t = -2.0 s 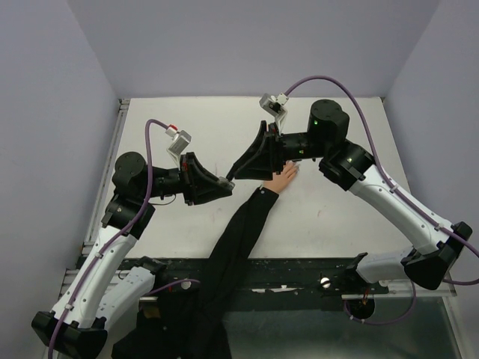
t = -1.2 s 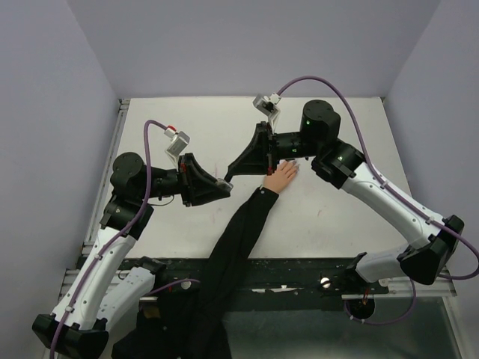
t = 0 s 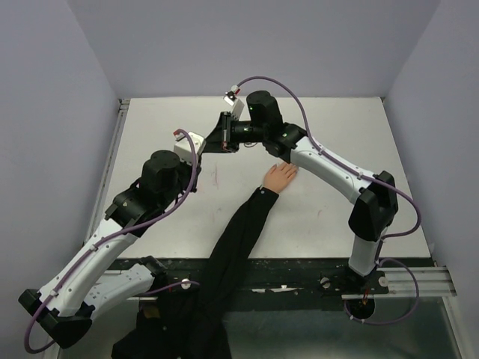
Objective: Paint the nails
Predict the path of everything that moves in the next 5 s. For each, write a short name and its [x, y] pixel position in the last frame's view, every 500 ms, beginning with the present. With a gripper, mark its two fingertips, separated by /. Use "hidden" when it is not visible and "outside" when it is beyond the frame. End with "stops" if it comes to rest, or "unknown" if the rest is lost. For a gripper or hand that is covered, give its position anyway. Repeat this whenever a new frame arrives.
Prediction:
nail polish bottle with black cap: hidden hidden [208, 165] [224, 181] [226, 181] [225, 182] [224, 182] [224, 182] [222, 180] [211, 170] [210, 166]
robot's left gripper: [197, 165]/[202, 168] [206, 167]/[211, 170] [208, 174]/[212, 176] [225, 191]/[226, 194] [227, 191]/[227, 194] [226, 191]/[226, 194] [226, 190]/[226, 193] [226, 190]/[226, 193] [224, 187]/[225, 190] [210, 175]/[214, 177] [203, 168]/[207, 172]
robot's right gripper: [199, 150]/[199, 150] [197, 147]/[206, 150] [223, 131]/[232, 129] [235, 167]/[233, 156] [236, 177]/[231, 167] [229, 181]/[226, 173] [226, 180]/[224, 173] [225, 176]/[224, 172] [223, 171]/[223, 171] [211, 162]/[211, 162] [209, 159]/[209, 159]

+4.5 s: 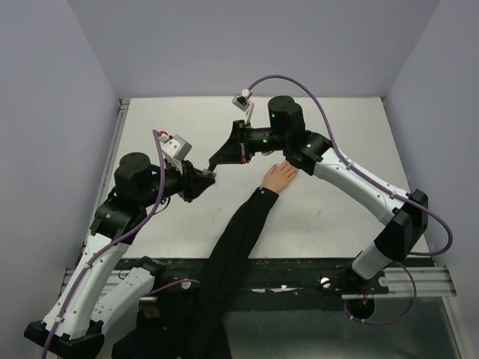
nail polish bottle with black cap: [211, 170] [210, 166] [210, 162] [210, 159] [218, 174] [223, 174] [226, 178] [226, 181] [223, 180] [212, 173] [207, 174]
robot's left gripper: [210, 175]/[214, 177] [203, 169]/[207, 172] [202, 165]/[205, 169] [212, 168]/[215, 172] [215, 182]/[219, 185] [225, 183]/[227, 185] [228, 187]/[228, 189] [227, 190]/[227, 192] [226, 189]/[226, 191] [210, 180]/[213, 182] [203, 180]/[207, 183]
robot's right gripper: [211, 162]/[211, 162] [209, 159]/[209, 159] [209, 158]/[209, 158] [209, 154]/[215, 162] [235, 138]/[242, 148] [240, 156]/[242, 147] [231, 174]/[230, 165] [229, 173]/[228, 170] [227, 170]/[227, 170] [214, 164]/[214, 164] [210, 168]/[210, 168]

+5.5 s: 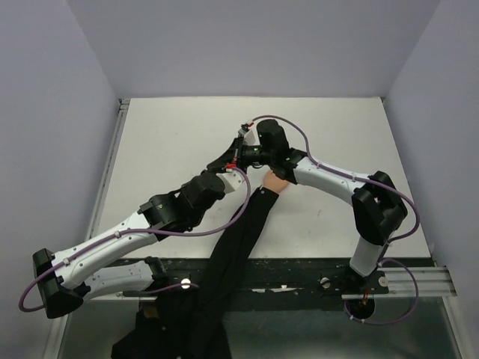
nail polish bottle with black cap: hidden [207, 174] hidden [218, 183] [226, 174] [223, 176] [223, 179] [224, 178] [223, 179] [216, 174] [204, 168]
robot's left gripper: [200, 179]/[203, 183] [202, 182]/[204, 186] [207, 187]/[211, 191] [219, 190]/[222, 193] [227, 183]/[228, 185] [223, 186]/[224, 189] [223, 188]/[224, 191] [225, 186]/[226, 188] [225, 186]/[226, 189] [217, 177]/[219, 180] [203, 175]/[208, 177]
robot's right gripper: [208, 170]/[208, 170] [208, 171]/[209, 173] [236, 146]/[241, 156] [245, 156]/[247, 152] [237, 176]/[235, 166] [235, 170]/[235, 161] [233, 169]/[232, 160] [231, 172]/[229, 164] [227, 170]/[227, 170] [218, 162]/[218, 162] [208, 163]/[208, 163]

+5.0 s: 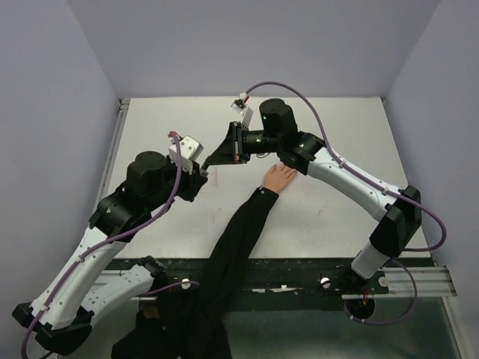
nail polish bottle with black cap: [204, 168] hidden hidden hidden [244, 153] [312, 146] hidden hidden hidden hidden [343, 157]
robot's left gripper: [204, 175]/[208, 178] [201, 174]/[205, 177] [204, 176]/[208, 180] [204, 177]/[209, 180] [193, 161]/[217, 178] [176, 149]/[201, 157] [166, 148]/[192, 152] [165, 148]/[191, 152] [164, 148]/[190, 152] [153, 150]/[180, 149] [142, 152]/[169, 147]
robot's right gripper: [208, 163]/[208, 163] [208, 165]/[208, 165] [206, 165]/[211, 166] [208, 165]/[208, 165] [247, 137]/[247, 137] [335, 143]/[335, 143] [348, 149]/[348, 149] [348, 152]/[348, 152] [344, 152]/[351, 155] [342, 147]/[358, 153] [347, 133]/[364, 139]

